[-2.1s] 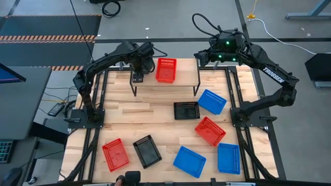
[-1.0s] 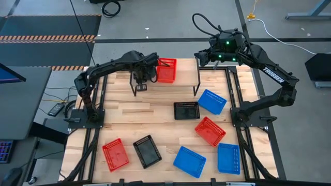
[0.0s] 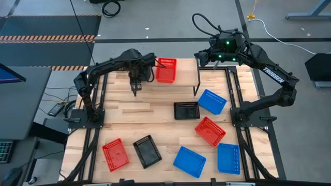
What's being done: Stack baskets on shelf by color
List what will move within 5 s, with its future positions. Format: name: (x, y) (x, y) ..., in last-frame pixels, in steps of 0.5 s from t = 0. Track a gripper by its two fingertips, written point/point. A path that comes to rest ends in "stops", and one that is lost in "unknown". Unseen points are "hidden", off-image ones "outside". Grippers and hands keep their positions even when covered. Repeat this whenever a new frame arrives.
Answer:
robot's left gripper: (135, 79)/(135, 82) (137, 73)/(138, 76) (148, 71)/(149, 75) (165, 84)/(164, 88) (167, 78)/(167, 81) (165, 79)/(166, 83) (165, 70)/(167, 75) (156, 71)/(158, 75) (156, 77)/(158, 81) stops
robot's right gripper: (194, 55)/(198, 53) (194, 55)/(198, 53) (194, 55)/(198, 53) (196, 59)/(200, 57) (201, 58)/(205, 56) (214, 76)/(218, 73) (213, 92)/(217, 89) (215, 98)/(218, 95) (215, 99)/(218, 96) (217, 98)/(217, 97) (220, 96)/(221, 96)

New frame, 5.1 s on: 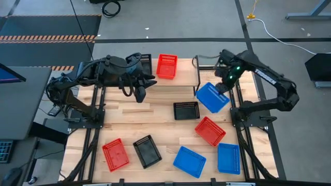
blue basket: (213, 97) (199, 69) (190, 64) (190, 66) (187, 68) stops
robot's left gripper: (155, 78)/(157, 82) (159, 74)/(161, 79) (163, 78)/(164, 82) (163, 79)/(165, 84) (163, 79)/(165, 84) (164, 78)/(165, 82) (168, 78)/(170, 82) (169, 79)/(171, 84) (170, 84)/(171, 89) (167, 87)/(169, 92) (171, 93)/(172, 98)
robot's right gripper: (218, 94)/(218, 94) (204, 64)/(205, 64) (196, 65)/(196, 66) (199, 69)/(201, 69) (198, 67)/(202, 67) (205, 79)/(209, 78) (201, 95)/(205, 93) (197, 107)/(203, 106) (196, 110)/(203, 109) (196, 109)/(200, 109) (195, 111)/(195, 111)

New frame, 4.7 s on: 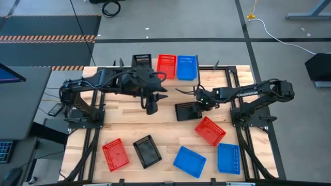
black basket: (188, 111) (184, 114) (179, 111) (180, 114) (178, 114) (172, 113) (159, 95) (146, 72) (144, 67) stops
robot's left gripper: (167, 91)/(168, 96) (173, 102)/(172, 107) (169, 115)/(166, 120) (170, 112)/(164, 120) (169, 121)/(166, 125) (164, 124)/(164, 125) (157, 111)/(156, 112) (148, 81)/(148, 82) (142, 68)/(142, 69) (139, 74)/(139, 75) (143, 72)/(143, 72)
robot's right gripper: (197, 110)/(200, 109) (190, 111)/(190, 111) (185, 105)/(185, 105) (185, 109)/(185, 109) (183, 109)/(183, 109) (182, 110)/(183, 108) (188, 107)/(189, 106) (191, 103)/(191, 102) stops

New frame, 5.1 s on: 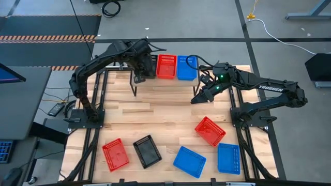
robot's left gripper: (143, 70)/(143, 71) (147, 72)/(147, 73) (148, 72)/(148, 76) (147, 72)/(147, 75) (146, 73)/(146, 74) (146, 70)/(146, 73) (146, 72)/(147, 76) (145, 67)/(145, 75) (141, 76)/(141, 84) (139, 77)/(139, 84) (140, 73)/(141, 80)

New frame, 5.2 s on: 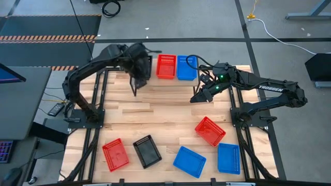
red basket: (115, 155) (115, 155) (115, 155) (115, 155) (115, 155) (115, 155) (115, 154) (111, 148) (110, 147) (108, 142) (107, 141)
robot's left gripper: (143, 76)/(146, 82) (150, 111)/(153, 118) (154, 143)/(158, 150) (137, 158)/(143, 164) (124, 169)/(131, 172) (120, 165)/(125, 172) (122, 166)/(126, 172) (119, 162)/(123, 168) (115, 160)/(118, 165) (118, 157)/(121, 162) (118, 151)/(121, 156)
robot's right gripper: (190, 102)/(191, 100) (197, 103)/(198, 101) (200, 105)/(199, 103) (201, 107)/(200, 104) (201, 107)/(200, 104) (201, 107)/(200, 104) (201, 107)/(200, 105) (201, 107)/(201, 105) (200, 106)/(200, 104) (200, 105)/(200, 103) (199, 103)/(200, 101)

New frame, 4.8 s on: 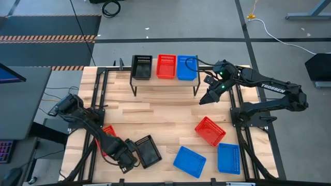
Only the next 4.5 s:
red basket: (107, 141) (107, 141) (109, 142) (120, 134) (137, 97) (148, 70) (154, 67) (161, 64) (166, 62) (166, 65)
robot's left gripper: (121, 158)/(123, 162) (111, 147)/(116, 155) (113, 151)/(117, 158) (129, 146)/(129, 146) (146, 106)/(146, 106) (155, 80)/(155, 80) (166, 70)/(166, 70) (168, 70)/(168, 71) (168, 70)/(168, 72) (167, 68)/(167, 73)
robot's right gripper: (200, 104)/(200, 102) (199, 101)/(199, 99) (199, 101)/(199, 99) (198, 95)/(199, 94) (198, 93)/(199, 91) stops

